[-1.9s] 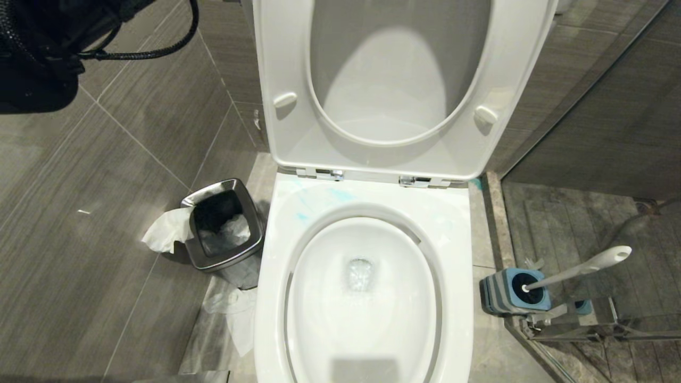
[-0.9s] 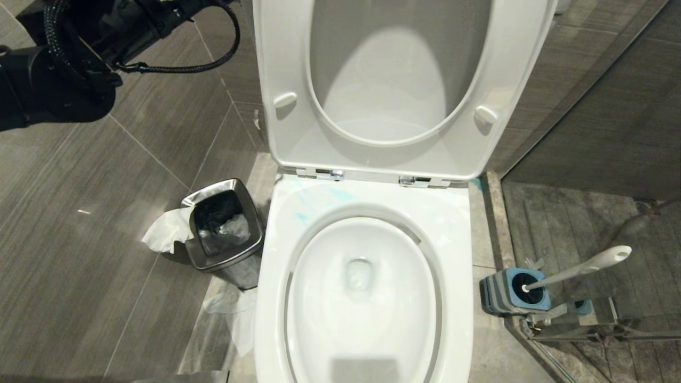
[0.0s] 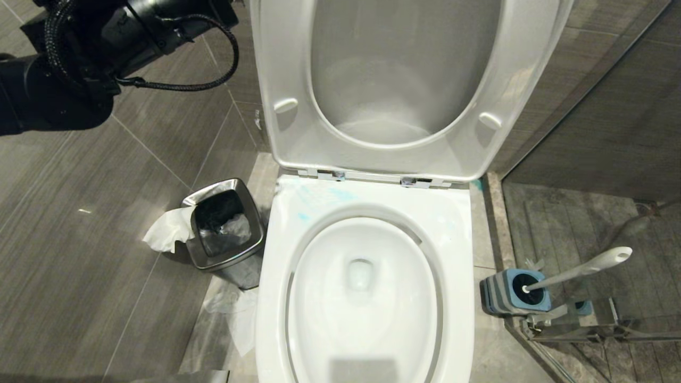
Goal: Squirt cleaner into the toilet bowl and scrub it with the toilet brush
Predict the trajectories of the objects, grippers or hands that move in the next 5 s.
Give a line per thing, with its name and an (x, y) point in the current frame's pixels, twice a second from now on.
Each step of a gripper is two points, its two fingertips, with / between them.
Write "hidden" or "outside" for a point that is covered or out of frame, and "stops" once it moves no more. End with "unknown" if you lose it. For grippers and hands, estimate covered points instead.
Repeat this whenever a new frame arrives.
white toilet seat ring: (408, 70) (419, 73) (430, 79) (435, 114) (435, 211) (429, 269) (418, 283) (409, 287) (396, 289) (388, 295) (385, 299)
white toilet lid: (405, 67) (410, 69) (410, 69) (408, 69) (405, 69) (403, 69) (402, 69) (399, 71) (394, 78) (389, 85) (389, 85)
robot's left gripper: outside outside (217, 34)/(217, 32) (175, 120)/(175, 120) (166, 120)/(167, 120) (167, 118)/(168, 117) (147, 18)/(148, 17) (149, 38)/(149, 38) (151, 41)/(152, 40) (160, 51)/(161, 50) (198, 8)/(199, 8)

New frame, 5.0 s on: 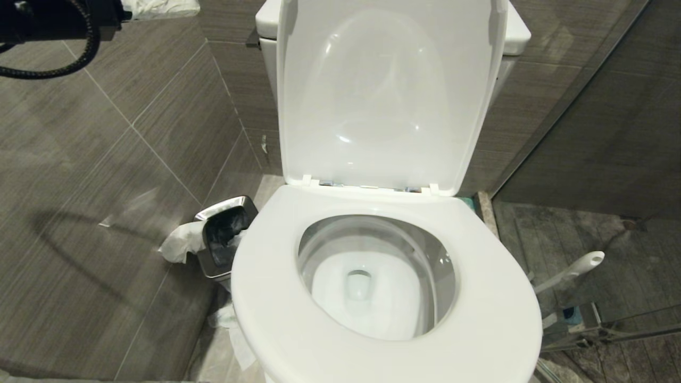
white toilet lid: (389, 85) (389, 85) (389, 85) (389, 85) (389, 85) (390, 85) (396, 85) (401, 86) (402, 88) stops
robot's left gripper: (198, 8)/(199, 8) outside outside (266, 13)/(267, 13) (278, 28)/(279, 28) (284, 41)/(285, 41) (288, 45)/(289, 45) (271, 96)/(272, 96) (224, 117)/(224, 117) (177, 61)/(178, 60) (134, 28)/(135, 27)

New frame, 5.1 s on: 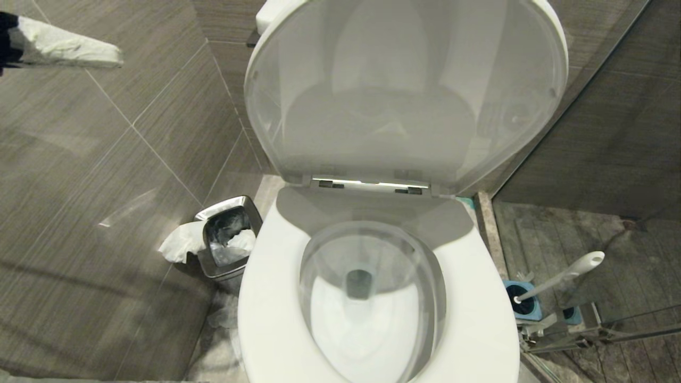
white toilet lid: (404, 93) (395, 116) (386, 139) (382, 153) (378, 166) (377, 173) (377, 180) (375, 247) (372, 273) (371, 287) (370, 295)
robot's left gripper: (122, 59)/(123, 58) (79, 53)/(80, 53) (79, 53)/(80, 53) (86, 57)/(87, 56) (127, 76)/(128, 76) (244, 63)/(246, 64) (308, 140)/(310, 141) (319, 235)/(320, 236) (299, 284)/(300, 285) (315, 296)/(317, 297) (323, 301)/(324, 301)

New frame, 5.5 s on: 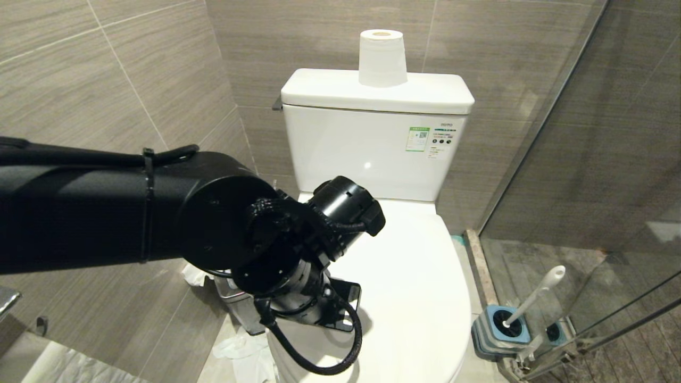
robot's left gripper: (328, 310)/(330, 311) (339, 293)/(341, 293) (337, 309)/(338, 309) (335, 322)/(336, 322) (337, 338)/(339, 338) (340, 352)/(341, 352) (342, 343)/(344, 344) (333, 271)/(335, 271) (254, 191)/(255, 191) (182, 132)/(184, 132) (158, 97)/(160, 97)

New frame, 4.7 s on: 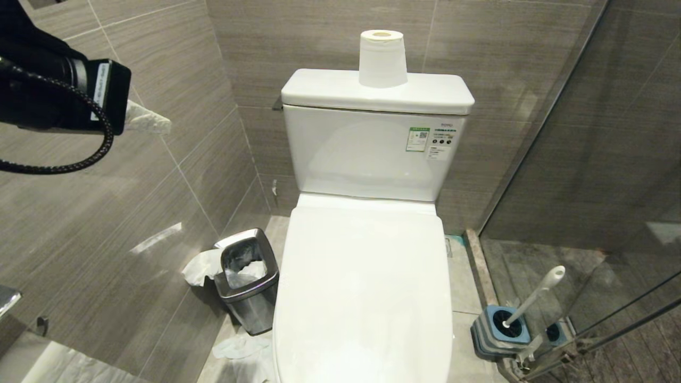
robot's left gripper: (166, 125)/(168, 125) (136, 85)/(138, 85) (5, 56)/(7, 56) outside outside outside outside outside outside outside outside

